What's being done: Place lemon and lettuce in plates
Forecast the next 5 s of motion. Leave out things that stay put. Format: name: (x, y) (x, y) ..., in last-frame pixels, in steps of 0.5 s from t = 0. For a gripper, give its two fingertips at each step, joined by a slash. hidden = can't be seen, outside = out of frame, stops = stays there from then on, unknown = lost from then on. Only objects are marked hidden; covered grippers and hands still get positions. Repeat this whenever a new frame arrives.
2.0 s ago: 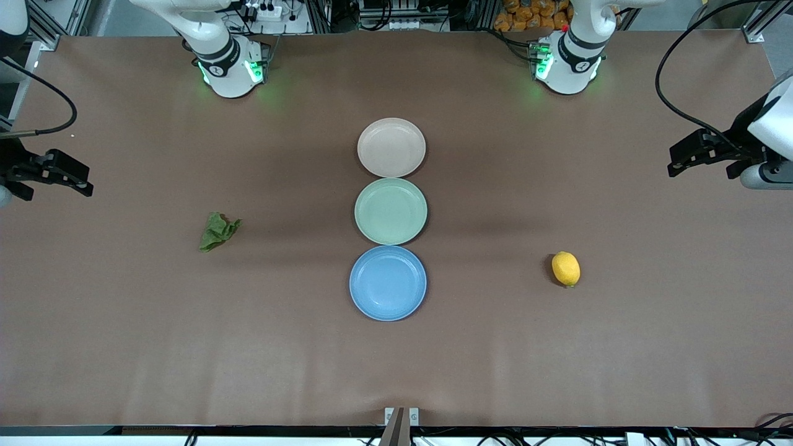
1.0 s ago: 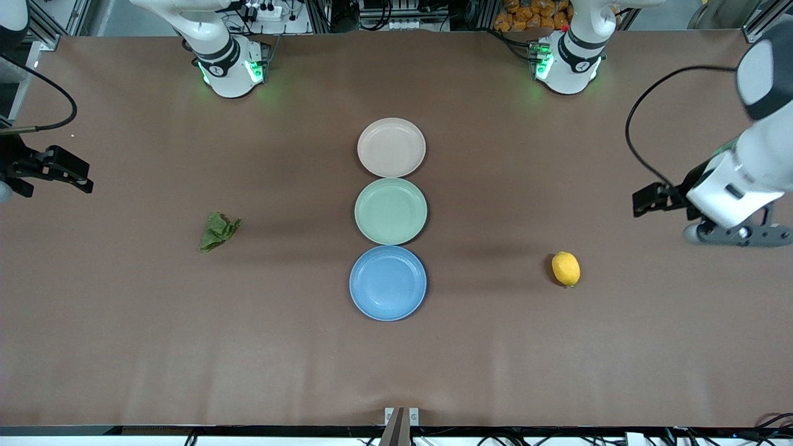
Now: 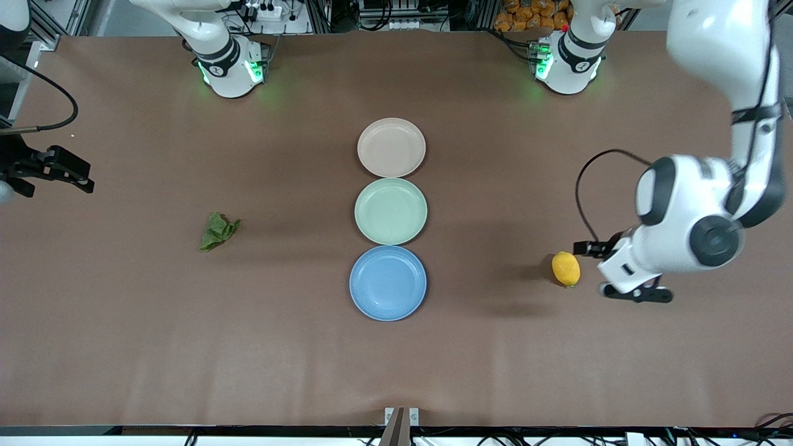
yellow lemon: (565, 269) (565, 269) (558, 268) (530, 272) (502, 276) (465, 279) (419, 279) (396, 273) (389, 269) stops
robot's left gripper: (579, 252)/(618, 255) (557, 268)/(591, 270) (545, 269)/(578, 270) (548, 269)/(570, 270) (509, 270)/(532, 275) (444, 283)/(469, 292) (398, 278)/(421, 288) (384, 265)/(405, 275) (374, 259)/(399, 269) (377, 265)/(410, 278) (442, 260)/(482, 268)
robot's right gripper: (35, 192)/(90, 188) (30, 192)/(85, 189) (48, 201)/(100, 198) (71, 207)/(117, 205) (94, 217)/(136, 216) (135, 225)/(172, 224) (168, 229)/(202, 228) (187, 230)/(219, 228) (200, 232)/(230, 230) (203, 232)/(230, 230) (212, 230)/(221, 230)

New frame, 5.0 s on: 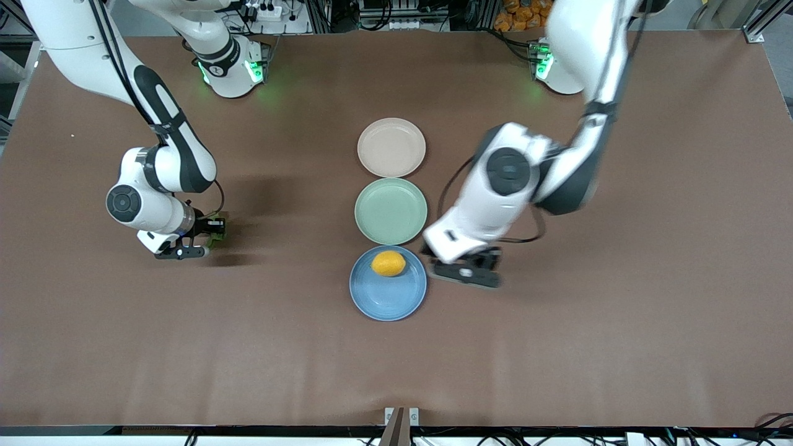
green lettuce leaf: (213, 229) (211, 226) (236, 215) (301, 197) (357, 167) (386, 150) stops
robot's left gripper: (434, 260)/(474, 269) (526, 247)/(571, 248) (622, 226)/(669, 224) (665, 188)/(715, 185) (673, 173)/(728, 168) (662, 175)/(716, 172) (654, 180)/(707, 177) (650, 174)/(702, 170) stops
robot's right gripper: (211, 231)/(221, 230) (213, 225)/(216, 225) (235, 216)/(237, 216) (306, 195)/(307, 195) (358, 170)/(360, 170) (389, 146)/(391, 146) (388, 145)/(392, 145) (375, 151)/(397, 153) (368, 160)/(399, 164) (302, 194)/(335, 201) (175, 222)/(215, 232)

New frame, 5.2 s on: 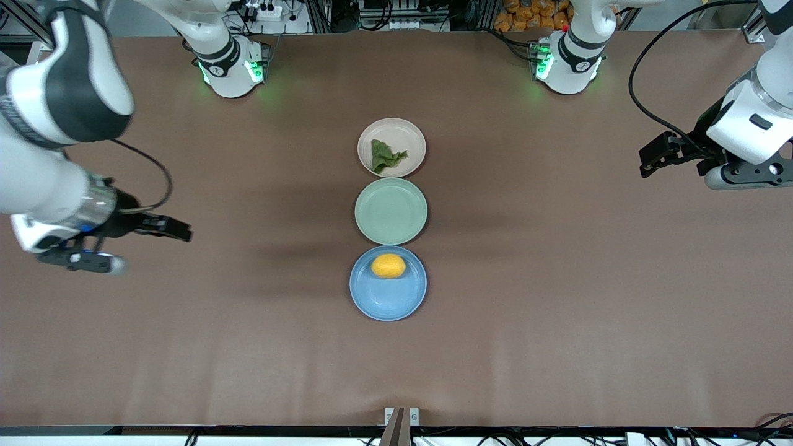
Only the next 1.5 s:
robot's right gripper: (151, 229)/(192, 236) (83, 227)/(127, 232) (74, 191)/(123, 195) (80, 187)/(128, 192)

